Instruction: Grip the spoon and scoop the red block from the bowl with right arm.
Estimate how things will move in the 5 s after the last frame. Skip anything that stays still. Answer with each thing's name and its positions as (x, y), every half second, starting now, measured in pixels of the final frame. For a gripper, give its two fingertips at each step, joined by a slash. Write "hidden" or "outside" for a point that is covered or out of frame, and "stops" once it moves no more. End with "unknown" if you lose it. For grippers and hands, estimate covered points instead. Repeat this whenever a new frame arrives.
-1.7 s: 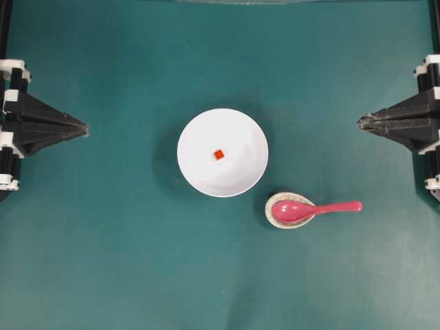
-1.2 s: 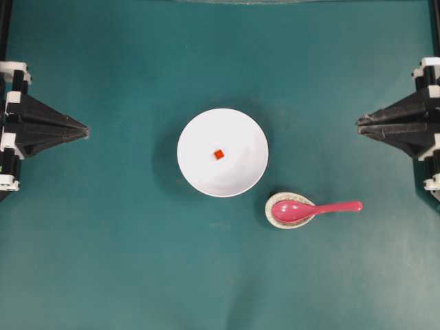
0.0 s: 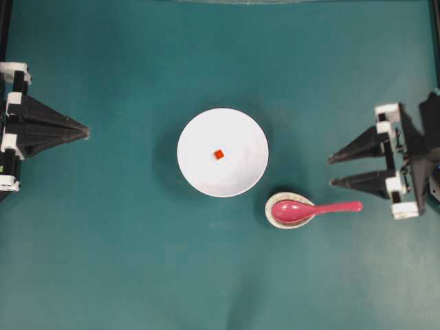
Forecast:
pink-red soup spoon: (313, 210) (313, 210) (313, 210) (313, 210) (313, 210) (313, 210) (312, 210) (310, 211) (307, 212) (300, 211) (305, 195)
robot's right gripper: (337, 191)/(332, 152) (338, 208)/(332, 172) (335, 213)/(331, 179) (333, 220)/(329, 185) (331, 225)/(327, 191) (332, 224)/(328, 191) (333, 223)/(328, 192) (332, 219)/(329, 195) (327, 222)/(324, 198) (320, 221)/(317, 197) (325, 206)/(322, 180)

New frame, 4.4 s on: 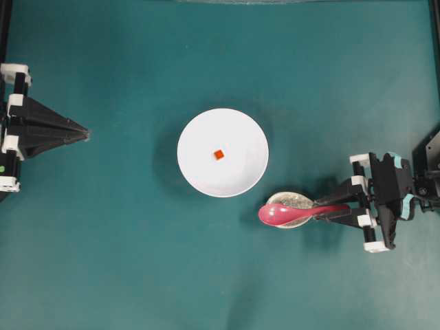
pink-red soup spoon: (300, 213) (303, 200) (313, 168) (316, 140) (302, 135) (279, 138) (267, 148) (259, 154) (250, 159) (252, 155) (255, 155)
robot's right gripper: (320, 222)/(317, 198) (323, 210)/(320, 185) (337, 177)/(335, 150) (337, 149)/(336, 120) (323, 144)/(322, 115) (297, 147)/(296, 119) (283, 156)/(283, 130) (269, 162)/(270, 137) (262, 164)/(264, 140) (263, 159)/(267, 136) (267, 161)/(270, 138)

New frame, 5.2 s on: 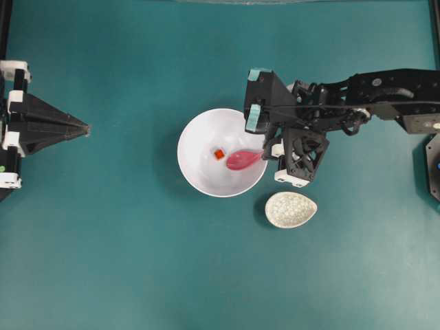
pink-red soup spoon: (256, 157) (238, 148) (229, 143) (226, 141) (225, 134) (235, 136) (249, 141) (257, 144) (255, 144) (253, 143) (248, 136)
small red block: (219, 155) (204, 147) (198, 143) (197, 141) (194, 133) (203, 135) (217, 140) (225, 143) (222, 143) (219, 141) (214, 135)
robot's right gripper: (265, 161)/(268, 138) (248, 154)/(252, 131) (232, 147)/(236, 124) (231, 146)/(236, 123) (235, 141)/(240, 118) (239, 134)/(243, 110) (260, 151)/(263, 126) (277, 159)/(277, 132) (276, 158)/(276, 131) (273, 154)/(274, 126) (266, 147)/(267, 118)

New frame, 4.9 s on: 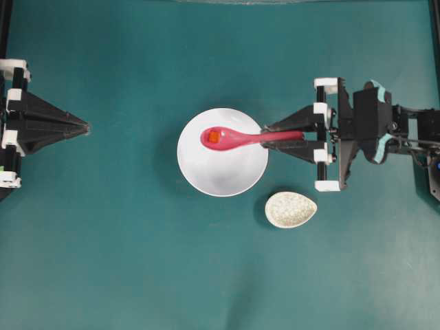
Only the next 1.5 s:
pink-red soup spoon: (247, 138) (250, 129) (254, 127) (257, 126)
small red block: (214, 137) (216, 127) (220, 126) (223, 125)
robot's right gripper: (268, 150)/(269, 121) (270, 141)/(271, 111) (278, 136)/(279, 106) (279, 139)/(280, 108)

